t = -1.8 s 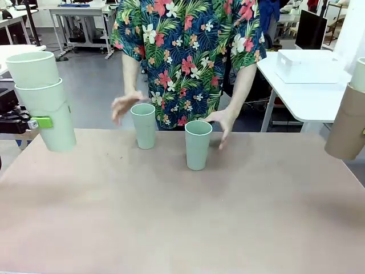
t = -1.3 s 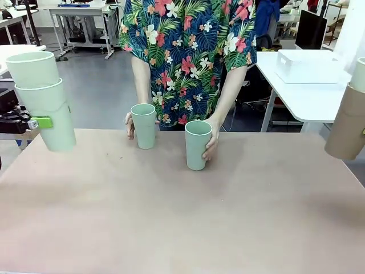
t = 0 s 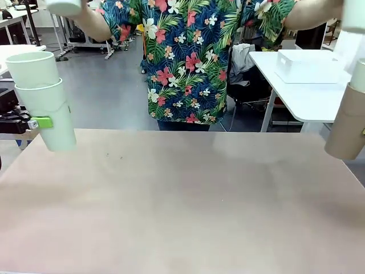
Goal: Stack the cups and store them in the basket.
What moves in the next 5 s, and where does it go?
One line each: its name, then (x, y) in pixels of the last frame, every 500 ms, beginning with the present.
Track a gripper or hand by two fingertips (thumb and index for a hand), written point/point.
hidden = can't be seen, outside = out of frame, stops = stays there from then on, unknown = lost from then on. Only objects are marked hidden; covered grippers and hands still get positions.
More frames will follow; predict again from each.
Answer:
light green cup: (63, 2) (25, 10) (23, 36) (28, 54) (31, 62) (32, 65) stops
light green cup: (356, 7) (363, 46) (364, 57) (364, 61) (364, 65) stops
hand on the left: (83, 6)/(50, 5) (48, 10)/(1, 9) (42, 27)/(1, 46) (49, 46)/(8, 58) (52, 45)/(42, 56) (105, 87)/(103, 94) (153, 116)/(149, 119) (151, 117)/(147, 120) (150, 120)/(146, 123) (144, 119)/(140, 122) (151, 119)/(147, 122)
hand on the right: (343, 5)/(363, 2) (362, 22)/(364, 33) (359, 42)/(364, 48) (354, 58)/(360, 60) (329, 72)/(340, 77) (264, 101)/(271, 107) (215, 116)/(218, 119) (213, 115)/(215, 118) stops

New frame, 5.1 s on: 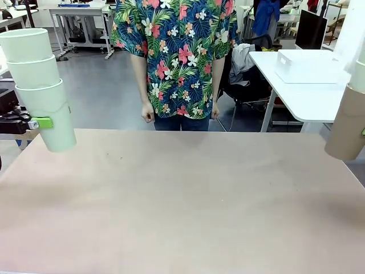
white plastic basket: (310, 66) (310, 66) (310, 66) (310, 66) (310, 66) (310, 66) (310, 66) (310, 66) (308, 64) (306, 58) (300, 45)
hand on the left: (153, 119)/(148, 122) (169, 118)/(165, 122) (185, 117)/(181, 121) (201, 116)/(197, 120) (223, 111)/(219, 115) (244, 105)/(240, 109) (267, 92)/(263, 98) (333, 59)/(337, 63) (340, 53)/(346, 58) (332, 50)/(336, 57) (316, 39)/(313, 46)
hand on the right: (212, 116)/(214, 119) outside outside outside outside outside (282, 50)/(280, 62) (284, 54)/(283, 63) (282, 50)/(280, 58) (282, 41)/(279, 49) (288, 25)/(287, 32)

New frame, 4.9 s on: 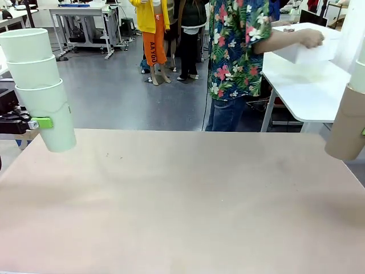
white plastic basket: (305, 43) (283, 50) (279, 49) (276, 52) (257, 69) (225, 81) (204, 93) (195, 107) (192, 129) (192, 136) (196, 138)
hand on the left: (323, 38)/(319, 45) (288, 44)/(286, 51) (279, 44)/(276, 51) (269, 47)/(266, 54) (226, 62)/(221, 69) (181, 64)/(177, 75) (155, 69)/(150, 81) (141, 79)/(134, 89) (129, 100)/(123, 109) (125, 107)/(119, 115) (129, 109)/(123, 118)
hand on the right: (291, 23)/(290, 30) (276, 32)/(275, 38) (283, 31)/(282, 38) (289, 33)/(287, 40) (282, 46)/(277, 54) (263, 59)/(259, 69) (251, 72)/(248, 83) (249, 84)/(247, 97) (257, 103)/(254, 117) (258, 107)/(255, 122) (261, 108)/(259, 124)

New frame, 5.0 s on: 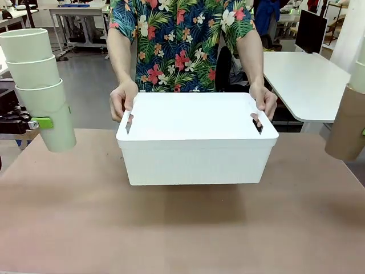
light green cup: (32, 65) (32, 65) (32, 65) (32, 65) (32, 65) (37, 52) (73, 36) (145, 50) (193, 89) (209, 113) (214, 136)
light green cup: (40, 89) (40, 89) (40, 89) (40, 89) (40, 89) (43, 78) (72, 64) (134, 74) (177, 105) (192, 127) (195, 144)
light green cup: (49, 115) (49, 115) (49, 115) (49, 115) (49, 115) (51, 106) (73, 94) (121, 100) (158, 124) (172, 139) (174, 152)
white plastic basket: (196, 138) (190, 144) (192, 146) (198, 146) (202, 145) (200, 145) (199, 147) stops
hand on the left: (129, 109)/(123, 118) (124, 115)/(117, 124) (125, 115)/(119, 124) (129, 121)/(123, 130) (131, 131)/(126, 138) (130, 135)/(125, 141) stops
hand on the right: (261, 108)/(259, 124) (258, 116)/(255, 130) (262, 119)/(258, 132) (266, 113)/(263, 129) (265, 102)/(266, 119) (263, 100)/(264, 117) (262, 103)/(263, 118) (264, 106)/(264, 120) (265, 109)/(265, 124) stops
robot's left gripper: (53, 124)/(69, 110) (53, 124)/(69, 110) (53, 124)/(69, 110) (53, 124)/(69, 110) (53, 124)/(69, 110) (54, 120)/(70, 106) (72, 96)/(86, 85) (140, 116)/(144, 102) (172, 133)/(170, 119) (184, 150)/(180, 136) (184, 167)/(180, 151)

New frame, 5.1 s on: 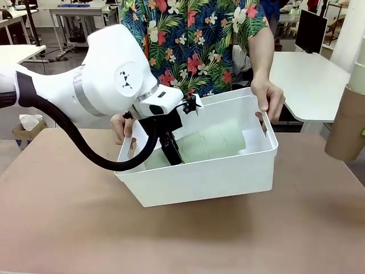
light green cup: (214, 141) (217, 151) (213, 156) (209, 163) (208, 166) (208, 163) (205, 160) (206, 161) (214, 166) (221, 171) (224, 174)
light green cup: (364, 67) (364, 67) (364, 67) (364, 67) (364, 67) (364, 67) (364, 67) (364, 67) (364, 67) (364, 67) (317, 57)
light green cup: (194, 148) (197, 156) (194, 161) (190, 167) (190, 169) (189, 165) (187, 162) (188, 163) (196, 165) (204, 167) (206, 168)
light green cup: (174, 155) (177, 162) (173, 167) (169, 173) (169, 173) (169, 167) (167, 164) (168, 164) (176, 163) (184, 162) (186, 163)
brown cup: (350, 122) (350, 122) (350, 122) (350, 122) (350, 122) (350, 122) (350, 122) (350, 122) (350, 122) (349, 123) (314, 109)
white plastic basket: (198, 148) (199, 147) (200, 146) (199, 147) (198, 147) (195, 145) (192, 143) (193, 143) (189, 143) (186, 143) (186, 142)
hand on the left: (128, 136)/(123, 143) (129, 136)/(124, 142) (131, 135)/(126, 141) (131, 136)/(125, 141) (129, 134)/(124, 140) (126, 123)/(121, 130) (124, 115)/(118, 123) (125, 115)/(120, 123) (126, 105)/(120, 114) (127, 95)/(120, 105) (128, 91)/(121, 102)
hand on the right: (263, 110)/(264, 126) (262, 110)/(263, 124) (263, 112)/(263, 126) (262, 115)/(262, 127) (262, 116)/(262, 128) (263, 117)/(261, 129) (262, 118)/(260, 131) (263, 119)/(261, 132) (261, 128)/(256, 142) (258, 137)/(252, 151) (258, 139)/(252, 152)
robot's left gripper: (184, 170)/(180, 154) (187, 181)/(183, 163) (189, 177)/(186, 158) (175, 146)/(177, 129) (86, 88)/(108, 78) (10, 71)/(38, 58) stops
robot's right gripper: (345, 116)/(364, 129) (345, 116)/(364, 129) (345, 116)/(364, 129) (345, 116)/(364, 129) (345, 116)/(364, 129) (345, 116)/(364, 129) (345, 116)/(364, 129) (345, 116)/(364, 129) (345, 116)/(364, 129) (344, 116)/(363, 129) (332, 91)/(350, 103)

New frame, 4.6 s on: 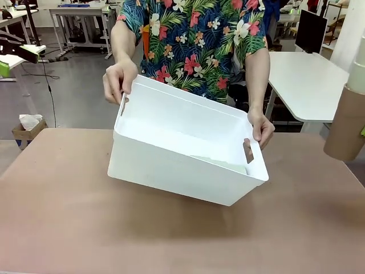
light green cup: (364, 67) (305, 55) (247, 42) (207, 67) (191, 99) (182, 119) (178, 129) (177, 135) (178, 145) (179, 143) (180, 139)
light green cup: (185, 162) (186, 163) (187, 165) (187, 164) (187, 163) (188, 164) (188, 164) (188, 165) (188, 168) (189, 166) (190, 162)
brown cup: (349, 123) (305, 106) (261, 90) (234, 100) (225, 121) (219, 134) (215, 142) (214, 148) (215, 155) (216, 152) (218, 147)
hand on the left: (127, 92)/(120, 103) (128, 91)/(121, 102) (130, 89)/(123, 101) (129, 89)/(122, 101) (127, 90)/(121, 101) (128, 90)/(122, 102) (129, 91)/(123, 102) (130, 93)/(123, 105) (132, 98)/(125, 110) (130, 98)/(124, 109) (125, 98)/(119, 109)
hand on the right: (257, 139)/(251, 152) (258, 140)/(252, 152) (259, 140)/(253, 152) (259, 140)/(252, 153) (258, 140)/(252, 153) (260, 141)/(254, 153) (261, 141)/(254, 154) (261, 142)/(254, 155) (261, 145)/(254, 158) (262, 141)/(256, 155) (263, 131)/(257, 146)
robot's right gripper: (344, 115)/(363, 128) (325, 83)/(341, 94) (263, 77)/(265, 87) (231, 96)/(227, 109) (221, 114)/(215, 132) (216, 127)/(209, 146) (213, 134)/(205, 153) (217, 127)/(208, 148) (233, 102)/(227, 121) (304, 82)/(312, 95) (355, 82)/outside

